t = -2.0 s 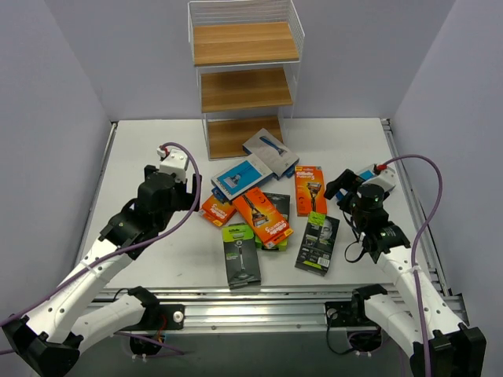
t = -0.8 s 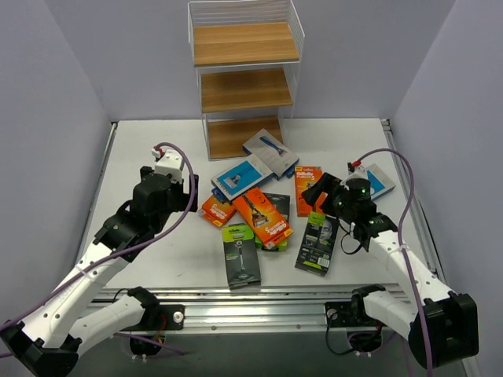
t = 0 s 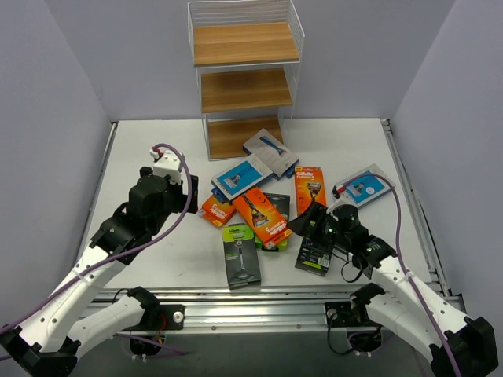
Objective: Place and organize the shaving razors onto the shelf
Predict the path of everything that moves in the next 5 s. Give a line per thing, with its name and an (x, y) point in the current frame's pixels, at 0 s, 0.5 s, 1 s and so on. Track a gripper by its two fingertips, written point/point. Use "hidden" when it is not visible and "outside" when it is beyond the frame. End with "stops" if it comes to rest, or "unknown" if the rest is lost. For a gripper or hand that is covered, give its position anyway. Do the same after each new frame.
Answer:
orange Gillette razor box: (263, 217) (263, 217) (261, 216) (259, 215) (258, 214) (258, 214) (257, 214) (249, 211) (244, 180) (257, 100) (251, 63)
robot's left gripper: (167, 184)/(197, 190) (167, 184)/(197, 190) (167, 184)/(197, 190) (168, 184)/(198, 190) (169, 184)/(198, 190) (169, 184)/(198, 191) (170, 185)/(199, 191) (167, 184)/(197, 190) (152, 181)/(183, 184) stops
robot's right gripper: (288, 225)/(302, 232) (280, 237)/(293, 244) (271, 237)/(282, 243) (268, 233)/(280, 239) (266, 230)/(279, 236) (263, 228)/(274, 234) (265, 228)/(270, 231) (262, 219)/(266, 222) (257, 191)/(261, 194) (275, 110)/(279, 114) (265, 71)/(268, 76)

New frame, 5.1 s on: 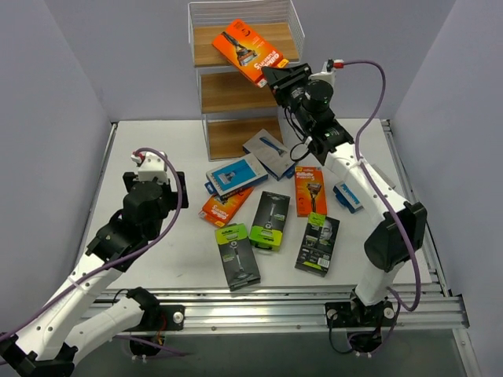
orange Gillette razor box: (250, 53) (264, 33) (270, 26) (268, 36) (268, 38) (269, 38) (270, 38) (272, 39) (274, 40) (274, 40) (279, 37)
robot's left gripper: (150, 183)/(182, 183) (154, 184)/(185, 185) (155, 184)/(187, 185) (156, 184)/(187, 185) (157, 184)/(188, 186) (158, 184)/(189, 186) (159, 184)/(190, 186) stops
robot's right gripper: (264, 68)/(266, 74) (275, 45)/(275, 52) (274, 44)/(274, 51) (271, 38)/(273, 56) (273, 45)/(277, 62) (269, 54)/(272, 63) (271, 57)/(271, 59) (270, 58)/(270, 60) (268, 58)/(267, 60) (267, 57)/(267, 59) (274, 54)/(274, 56)

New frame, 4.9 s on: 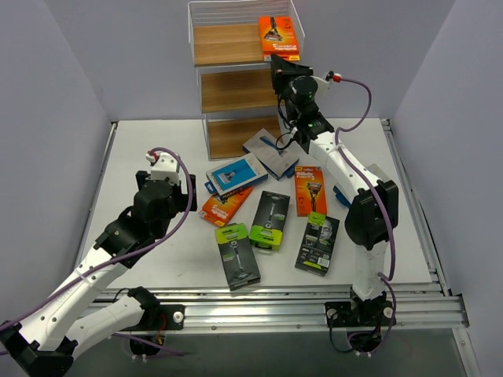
robot's left gripper: (162, 185)/(192, 187) (162, 185)/(193, 188) (163, 185)/(193, 188) (163, 185)/(193, 188) (163, 186)/(193, 189) (161, 186)/(191, 189) (161, 186)/(191, 189) (178, 208)/(201, 199) (192, 222)/(210, 210) (196, 219)/(211, 209) (203, 212)/(208, 209)
robot's right gripper: (274, 55)/(273, 57) (274, 52)/(274, 54) (276, 48)/(276, 54) (278, 45)/(276, 55) (281, 63)/(281, 74) (292, 121)/(297, 131) (294, 192)/(305, 198) (297, 196)/(309, 201) (296, 201)/(306, 204) (302, 202)/(309, 206) (310, 201)/(315, 204)

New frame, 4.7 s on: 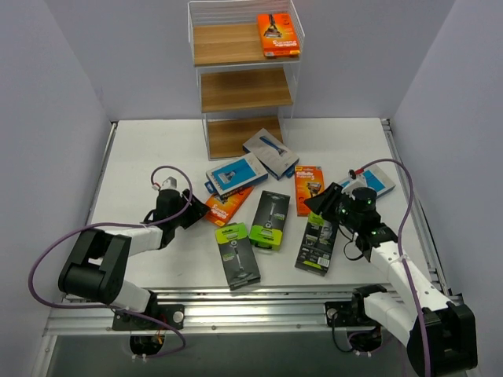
orange Gillette razor box: (226, 203) (232, 203) (221, 204) (205, 201) (192, 194) (197, 186) (201, 196) (203, 201) stops
blue and white razor box: (236, 176) (244, 181) (242, 188) (241, 193) stops
robot's left gripper: (199, 215)/(209, 208) (207, 206)/(207, 206) (198, 203)/(198, 203) (183, 191)/(183, 191) (174, 187)/(174, 187) (180, 179)/(180, 179) (183, 190)/(183, 190) (182, 198)/(182, 198) (181, 206)/(181, 206) (179, 219)/(188, 214) (167, 210)/(185, 207)
robot's right gripper: (306, 201)/(312, 204) (310, 201)/(316, 204) (308, 203)/(314, 206) (281, 204)/(290, 208) (246, 208)/(253, 216) (224, 210)/(229, 224) (211, 205)/(215, 220) (206, 198)/(209, 215) (207, 195)/(208, 203) (203, 198)/(204, 202) (210, 193)/(211, 195)

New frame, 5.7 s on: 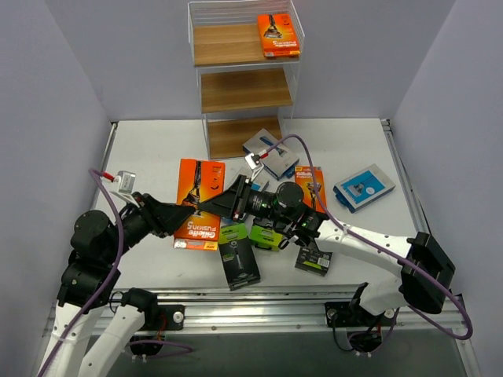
orange Gillette razor box: (199, 204) (204, 203) (197, 187) (183, 162) (185, 165) (188, 168) (190, 171) (188, 172) (187, 174) (186, 174) (195, 163)
robot's left gripper: (187, 205)/(194, 206) (189, 204)/(194, 205) (185, 187)/(186, 187) (173, 166)/(173, 165) (172, 167)/(172, 167) (178, 172)/(178, 171) (181, 175)/(181, 175) (179, 176)/(179, 175) (178, 178)/(179, 178) (178, 179)/(178, 178) (177, 186)/(181, 179)
robot's right gripper: (198, 206)/(200, 206) (203, 206)/(207, 204) (220, 200)/(226, 199) (220, 212)/(224, 214) (205, 207)/(207, 209) (199, 204)/(201, 205) (195, 206)/(196, 207) (195, 205)/(196, 206) (199, 206)/(200, 207) (201, 205)/(201, 205) (206, 196)/(206, 197)

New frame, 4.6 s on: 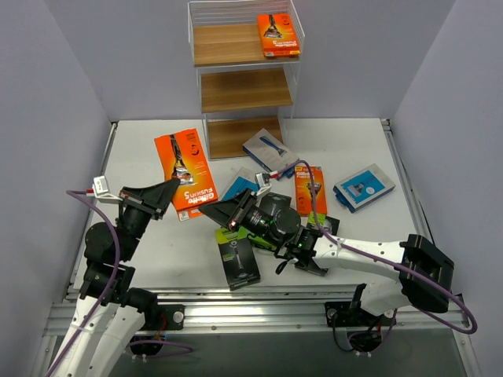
orange Gillette razor box: (186, 174) (198, 159) (209, 144) (220, 111) (230, 51) (234, 47) (236, 47) (238, 48) (240, 47) (242, 46) (243, 44)
robot's left gripper: (177, 179)/(178, 178) (177, 186)/(182, 179) (156, 180)/(170, 172) (140, 168)/(168, 161) (136, 177)/(167, 172) (144, 178)/(175, 175) (148, 179)/(180, 177) (150, 179)/(181, 178) stops
robot's right gripper: (200, 204)/(201, 205) (207, 196)/(208, 196) (213, 187)/(213, 187) (231, 114)/(232, 115) (234, 69)/(234, 70) (238, 63)/(238, 64) (240, 62)/(240, 63) (242, 67)/(242, 68) (244, 66)/(244, 67) (248, 64)/(248, 65) (248, 62)/(248, 64)

